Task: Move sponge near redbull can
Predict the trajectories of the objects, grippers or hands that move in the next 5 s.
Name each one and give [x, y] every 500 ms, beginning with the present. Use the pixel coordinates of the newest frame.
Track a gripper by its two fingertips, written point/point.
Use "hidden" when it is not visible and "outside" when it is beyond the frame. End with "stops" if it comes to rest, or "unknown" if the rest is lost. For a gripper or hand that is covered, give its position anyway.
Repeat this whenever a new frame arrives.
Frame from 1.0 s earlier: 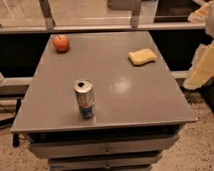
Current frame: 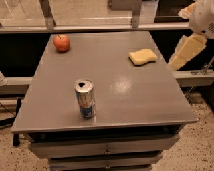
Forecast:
yellow sponge: [142, 57] [142, 57] [142, 57] [142, 57] [142, 57] [142, 56] [138, 61] [133, 68] [127, 75] [114, 95] [105, 109]
redbull can: [85, 98] [85, 98] [85, 98] [85, 98] [85, 98] [85, 98] [85, 98] [85, 98] [85, 98] [85, 98] [79, 100]
robot gripper: [169, 68]/[179, 14] [155, 61]/[172, 18] [144, 59]/[165, 24] [142, 62]/[161, 34] [140, 66]/[157, 44] [140, 63]/[150, 50] [138, 64]/[145, 56] [135, 69]/[140, 61] [132, 73]/[135, 67] [120, 93]/[122, 84] [111, 107]/[113, 97]

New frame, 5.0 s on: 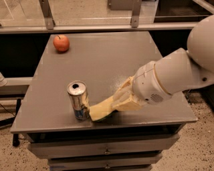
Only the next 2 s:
yellow sponge: [105, 109] [101, 111] [101, 108] [106, 98] [103, 98]
redbull can: [79, 100] [75, 101] [71, 102] stops
robot gripper: [111, 107]/[113, 97] [108, 112]/[111, 98] [108, 115]/[110, 93] [114, 122]/[116, 74] [122, 115]/[126, 63]

